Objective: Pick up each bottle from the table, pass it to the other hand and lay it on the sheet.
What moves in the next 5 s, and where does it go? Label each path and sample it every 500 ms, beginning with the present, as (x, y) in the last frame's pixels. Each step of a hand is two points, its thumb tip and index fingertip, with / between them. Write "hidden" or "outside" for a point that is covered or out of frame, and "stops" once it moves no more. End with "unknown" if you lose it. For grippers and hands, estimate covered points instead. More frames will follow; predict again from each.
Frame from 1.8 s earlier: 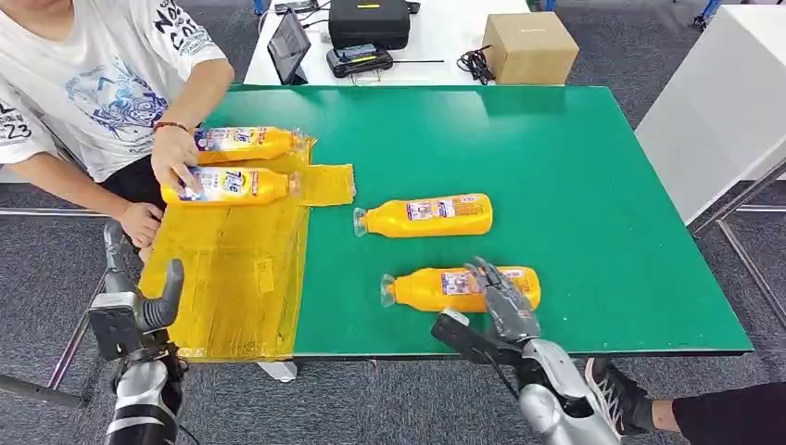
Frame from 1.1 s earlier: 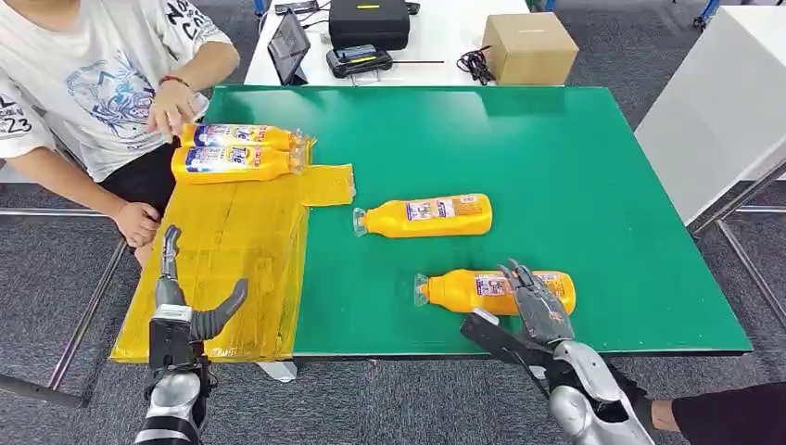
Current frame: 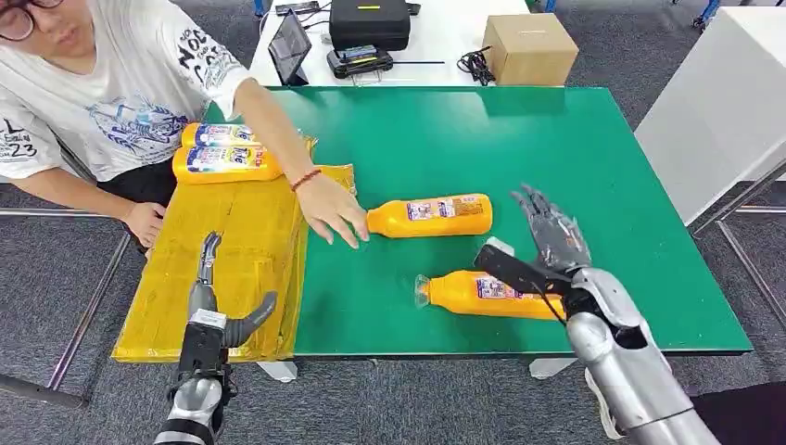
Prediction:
left robot hand: (271, 295)/(215, 234) (281, 302)/(227, 240) (291, 297)/(239, 234) (301, 294)/(251, 230) (313, 291)/(264, 226) (322, 289)/(274, 222) (326, 288)/(279, 222) (327, 289)/(280, 222) (327, 289)/(281, 222) (330, 290)/(286, 224) (334, 293)/(290, 225)
right robot hand: (489, 250)/(516, 194) (526, 261)/(531, 187) (564, 261)/(553, 185) (567, 266)/(548, 192) (546, 276)/(525, 205) (524, 288)/(502, 219) (523, 300)/(499, 232) (531, 308)/(506, 241) (536, 315)/(510, 248) (532, 336)/(508, 272) (526, 341)/(499, 278)
human hand on the right: (329, 240)/(355, 246) (167, 143)/(165, 155) (155, 82)/(151, 84) (156, 47)/(151, 44) (165, 28)/(160, 25) (172, 18)/(166, 13) stops

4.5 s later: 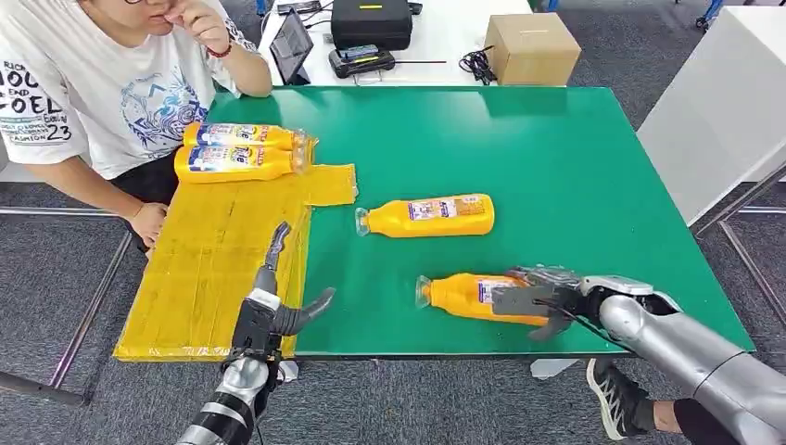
orange detergent bottle: (499, 299) (497, 309) (494, 301) (437, 275) (454, 232) (429, 261) (359, 295) (327, 290) (303, 297) (296, 300) (294, 302)
left robot hand: (330, 290)/(286, 224) (334, 293)/(290, 225) (334, 294)/(290, 226) (329, 305)/(283, 237) (324, 305)/(276, 241) (346, 317)/(317, 250) (362, 330)/(331, 265) (364, 327)/(338, 250) (342, 326)/(318, 253) (336, 324)/(312, 260) (333, 322)/(310, 268)
right robot hand: (532, 336)/(508, 272) (526, 341)/(499, 278) (520, 329)/(503, 275) (463, 307)/(460, 256) (446, 275)/(488, 230) (420, 305)/(466, 259) (368, 345)/(394, 291) (348, 339)/(362, 285) (326, 343)/(337, 286) (320, 344)/(327, 285) (319, 344)/(321, 283)
human hand on the right: (172, 21)/(166, 16) (173, 21)/(167, 16) (172, 21)/(167, 16) (169, 20)/(163, 14) (169, 15)/(163, 8) (176, 22)/(172, 17) (188, 41)/(194, 41) (252, 21)/(265, 15) (264, 31)/(275, 22) stops

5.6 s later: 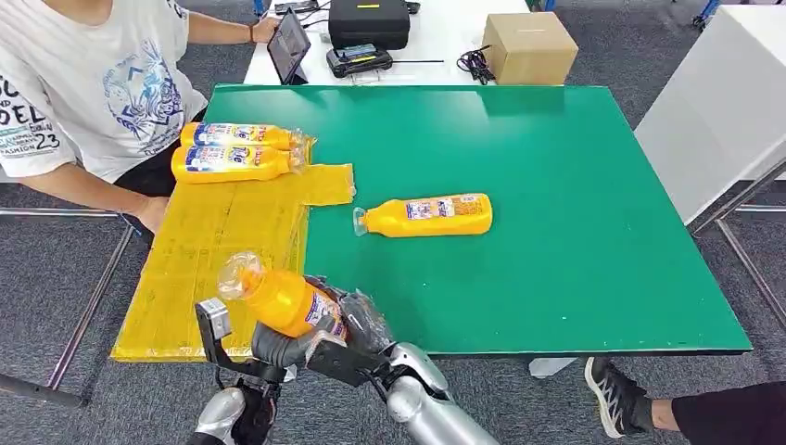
orange detergent bottle: (291, 304) (268, 273) (266, 249) (262, 259) (247, 269) (246, 267) (249, 269) (248, 265) (240, 239) (232, 213) (226, 192)
orange detergent bottle: (427, 216) (427, 216) (427, 216) (427, 216) (427, 216) (433, 253) (440, 284) stops
left robot hand: (330, 320)/(307, 278) (310, 283)/(272, 240) (299, 262)/(254, 210) (278, 283)/(264, 227) (263, 294)/(257, 239) (263, 291)/(264, 238) (271, 290)/(268, 228) (259, 270)/(254, 222) (250, 266)/(233, 222) (241, 262)/(213, 222) (240, 265)/(199, 225)
right robot hand: (317, 344)/(314, 282) (334, 319)/(353, 244) (365, 299)/(384, 211) (368, 298)/(369, 203) (321, 313)/(350, 204) (295, 323)/(336, 213) (288, 328)/(324, 222) (292, 330)/(325, 226) (322, 320)/(351, 227) (351, 309)/(378, 227) (383, 293)/(408, 222)
human hand on the right: (267, 33)/(278, 22) (267, 33)/(278, 22) (267, 33)/(278, 22) (224, 12)/(236, 6) (310, 178)/(330, 176) (345, 258)/(363, 272) (342, 294)/(358, 295) (280, 285)/(294, 290) (246, 222)/(260, 227) (213, 159)/(226, 164) (183, 100)/(195, 103)

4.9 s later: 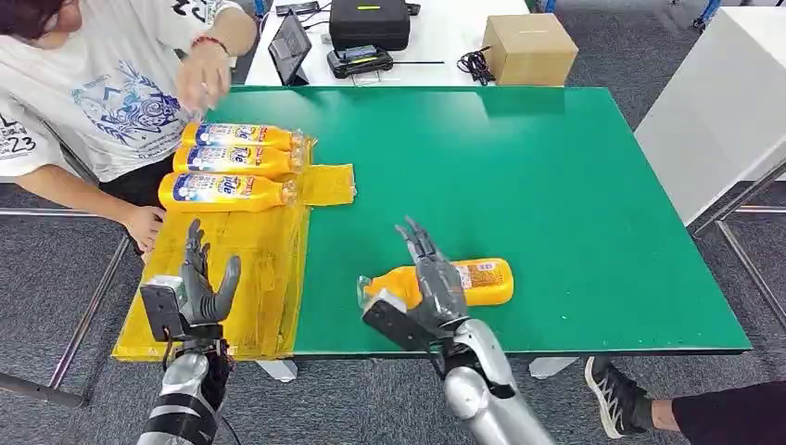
left robot hand: (235, 259)/(196, 221) (264, 286)/(208, 241) (274, 286)/(219, 237) (283, 286)/(230, 234) (285, 285)/(233, 233) (289, 284)/(237, 231) (296, 282)/(248, 229) (302, 282)/(255, 228) stops
right robot hand: (375, 301)/(399, 227) (418, 261)/(445, 203) (425, 283)/(429, 216) (443, 279)/(435, 212) (460, 271)/(440, 204) (470, 270)/(442, 204) (456, 294)/(427, 232) (452, 312)/(422, 253) (461, 317)/(431, 258) (465, 326)/(440, 269) (462, 323)/(440, 267)
human hand on the right: (187, 108)/(199, 113) (168, 69)/(178, 65) (134, 9)/(141, 4) (135, 25)/(136, 12) (124, 15)/(127, 7) (116, 7)/(121, 2) (119, 6)/(124, 2) (120, 5)/(126, 1) (142, 17)/(149, 12) (229, 63)/(243, 58) (240, 73)/(254, 68)

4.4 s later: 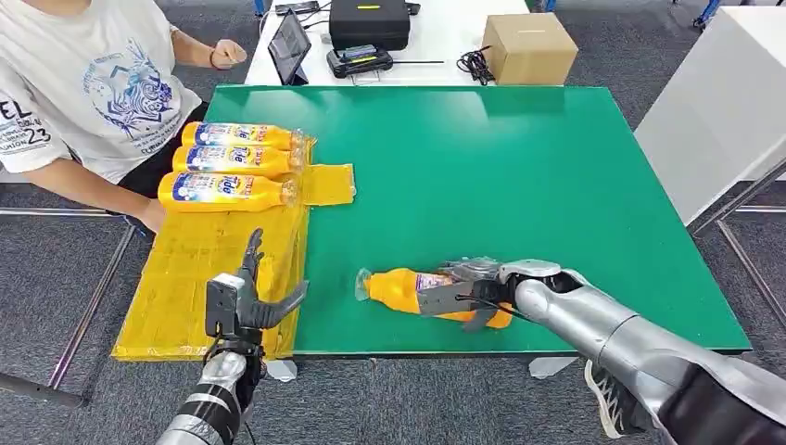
orange detergent bottle: (437, 296) (435, 294) (429, 286) (426, 262) (465, 222) (446, 250) (402, 270) (365, 279) (330, 286) (300, 291) (287, 275)
left robot hand: (305, 283)/(259, 230) (305, 283)/(260, 231) (306, 285)/(260, 233) (305, 290)/(260, 238) (309, 294)/(271, 240) (338, 307)/(311, 237) (357, 318)/(334, 239) (350, 312)/(330, 244) (338, 303)/(320, 249) (326, 295)/(309, 254) (313, 275)/(289, 236)
right robot hand: (465, 327)/(440, 269) (462, 324)/(440, 268) (455, 315)/(438, 263) (444, 293)/(445, 247) (445, 272)/(497, 223) (428, 299)/(476, 250) (397, 323)/(435, 269) (373, 335)/(401, 275) (351, 344)/(369, 278) (333, 352)/(343, 281) (327, 336)/(352, 265)
human hand on the right: (227, 61)/(241, 57) (238, 71)/(251, 66) (245, 76)/(259, 71) stops

